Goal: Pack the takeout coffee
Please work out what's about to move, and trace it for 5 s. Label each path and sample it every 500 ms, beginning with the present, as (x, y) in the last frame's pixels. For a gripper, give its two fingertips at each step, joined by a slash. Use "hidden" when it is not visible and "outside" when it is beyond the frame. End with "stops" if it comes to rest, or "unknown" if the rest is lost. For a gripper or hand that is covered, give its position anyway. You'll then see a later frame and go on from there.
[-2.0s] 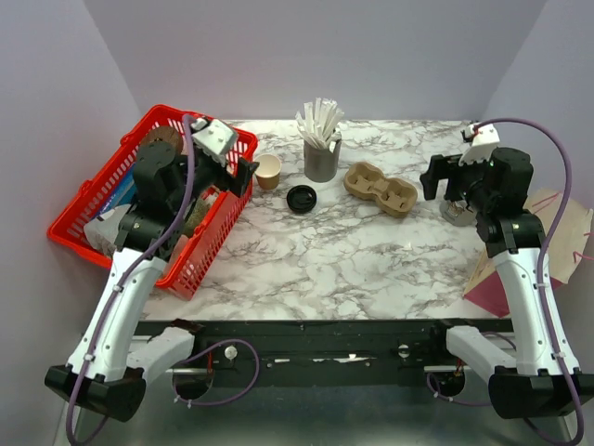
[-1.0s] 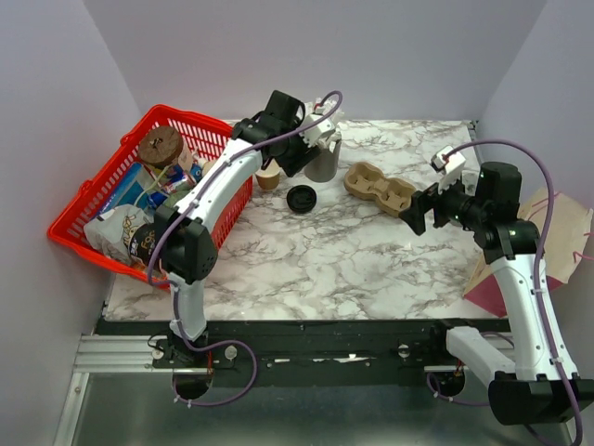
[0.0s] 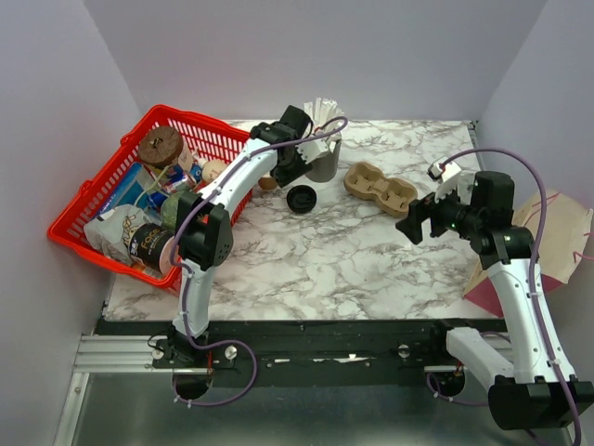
brown paper coffee cup: (267, 172) (267, 172) (268, 172) (267, 172) hidden hidden (337, 263) stops
robot's left gripper: (275, 171)/(283, 185) (275, 173)/(282, 185) (278, 178)/(278, 178) (279, 177)/(279, 177) (308, 244)/(308, 244) (332, 271)/(332, 271) (337, 273)/(337, 273) (340, 271)/(340, 280) (326, 195)/(332, 214) (306, 189)/(313, 202) (310, 199)/(315, 207)
robot's right gripper: (398, 223)/(423, 207) (397, 227)/(422, 211) (397, 229)/(422, 213) (397, 229)/(421, 213) (397, 224)/(422, 208) (408, 207)/(438, 193) (410, 206)/(439, 191) (409, 201)/(438, 185) (416, 187)/(447, 171) (418, 196)/(449, 180) (418, 202)/(449, 186)

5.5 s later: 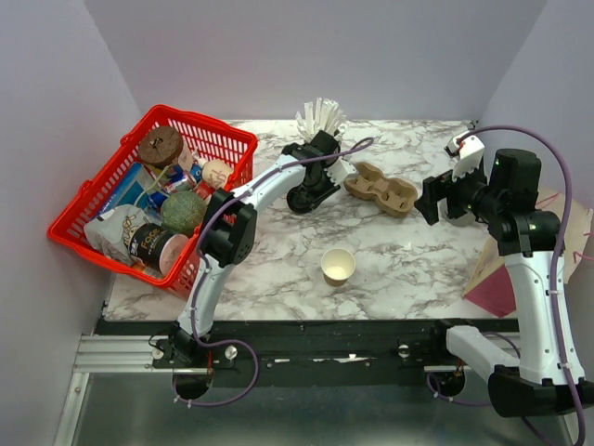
black plastic lid: (301, 198) (301, 199) (302, 200) (302, 200) (302, 200) (302, 200) (294, 191) (310, 203) (318, 213) stops
robot's left gripper: (312, 202)/(316, 208) (312, 205)/(314, 209) (312, 204)/(315, 209) (311, 204)/(315, 209) (312, 205)/(314, 209) (310, 210)/(310, 210) (304, 200)/(305, 200) (316, 210)/(316, 210) (320, 217)/(320, 217) stops
robot's right gripper: (417, 202)/(448, 186) (416, 203)/(447, 187) (415, 204)/(446, 189) (415, 205)/(445, 190) (415, 205)/(445, 190) (415, 205)/(445, 190) (414, 205)/(443, 190) (377, 210)/(397, 198) (363, 218)/(375, 188) (343, 242)/(341, 207) (334, 242)/(330, 209)

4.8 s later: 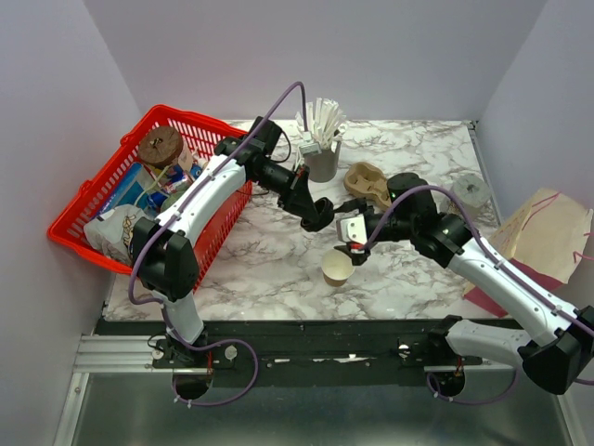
black plastic lid: (317, 214) (316, 214) (309, 193) (312, 199) (319, 209) (329, 221) (329, 221) (329, 221) (331, 221) (333, 243) (336, 262)
black plastic lid: hidden hidden (310, 231) (322, 225) (331, 220) stops
robot's left gripper: (320, 219)/(320, 219) (320, 218)/(320, 218) (316, 198)/(316, 198) (314, 187)/(314, 187) (320, 221)/(320, 221) (327, 233)/(327, 233) (326, 233)/(326, 233) (326, 230)/(325, 234) (300, 192)/(308, 216) (298, 200)/(314, 222) (312, 223)/(325, 247)
robot's right gripper: (334, 246)/(330, 213) (333, 240)/(328, 207) (332, 239)/(327, 209) (330, 223)/(332, 191) (349, 235)/(349, 200) (339, 241)/(330, 213) (331, 236)/(325, 223) (330, 231)/(326, 223) (336, 235)/(336, 224) (341, 249)/(343, 241) (339, 258)/(341, 253)

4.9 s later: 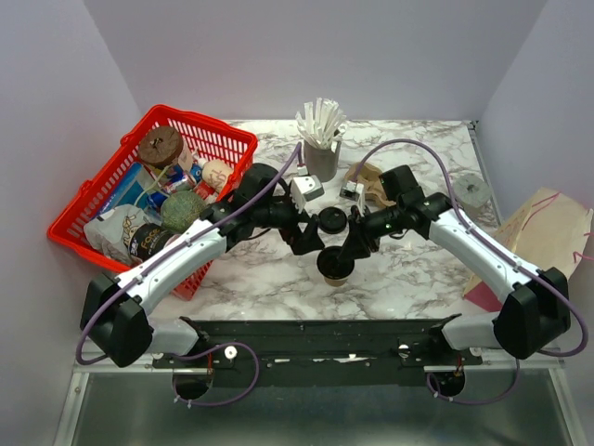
robot's left gripper: (312, 221)/(325, 245) (316, 225)/(329, 248) (320, 229)/(332, 251) (323, 229)/(335, 250) (327, 232)/(338, 253) (328, 234)/(338, 254) (325, 236)/(335, 257) (317, 239)/(328, 260) (312, 241)/(324, 261) (308, 241)/(320, 261) (307, 241)/(319, 262)
robot's right gripper: (339, 258)/(341, 252) (341, 255)/(343, 251) (342, 253)/(346, 249) (342, 251)/(348, 246) (341, 252)/(349, 245) (340, 255)/(350, 247) (337, 257)/(351, 247) (336, 258)/(352, 248) (334, 259)/(352, 249) (333, 263)/(353, 252) (336, 261)/(357, 248)

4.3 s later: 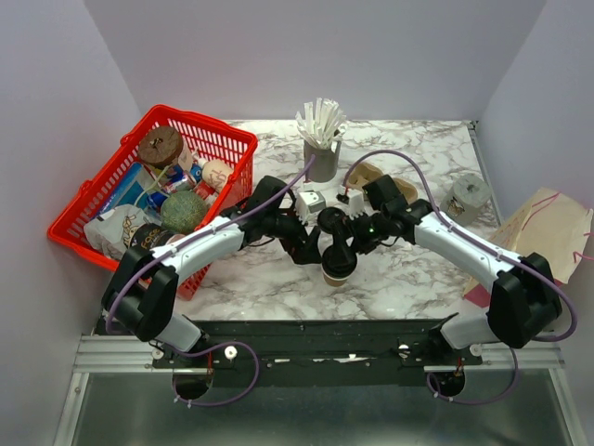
robot's left gripper: (310, 240)/(322, 260) (307, 241)/(319, 262) (307, 241)/(319, 262) (306, 240)/(319, 261) (305, 238)/(318, 258) (307, 243)/(319, 260) (313, 242)/(324, 260) (314, 242)/(326, 261) (320, 245)/(330, 262) (323, 246)/(335, 260) (326, 249)/(338, 258)
robot's right gripper: (331, 262)/(350, 251) (335, 261)/(356, 249) (335, 261)/(354, 246) (332, 261)/(347, 245) (331, 265)/(345, 250) (334, 263)/(348, 247) (340, 259)/(356, 242) (344, 271)/(358, 254) (344, 270)/(356, 257) (345, 268)/(354, 260) (347, 264)/(354, 262)

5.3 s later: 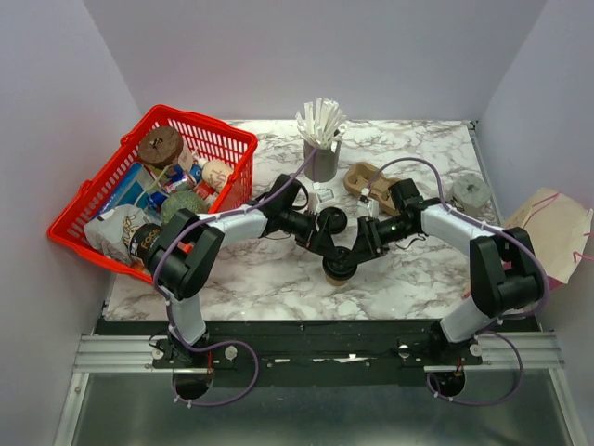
brown paper coffee cup: (338, 267) (336, 267) (335, 267) (335, 267) (335, 267) (332, 268) (317, 254) (295, 229) (276, 208) (272, 203) (274, 203)
black plastic lid: (340, 263) (337, 263) (336, 263) (336, 263) (335, 264) (333, 265) (318, 250) (296, 225) (276, 203) (272, 198) (273, 197)
robot's left gripper: (327, 252)/(339, 258) (327, 255)/(338, 260) (329, 261)/(338, 261) (330, 250)/(340, 254) (321, 224)/(333, 239) (287, 169)/(304, 192) (253, 162)/(276, 183) (247, 167)/(270, 186) (240, 168)/(264, 186) (239, 164)/(263, 182) (250, 154)/(272, 173)
robot's right gripper: (346, 263)/(352, 263) (344, 263)/(350, 264) (343, 264)/(348, 267) (341, 258)/(349, 257) (352, 248)/(360, 229) (356, 277)/(351, 245) (336, 275)/(334, 243) (311, 250)/(313, 220) (279, 218)/(284, 189) (288, 221)/(293, 192) (343, 205)/(357, 181)

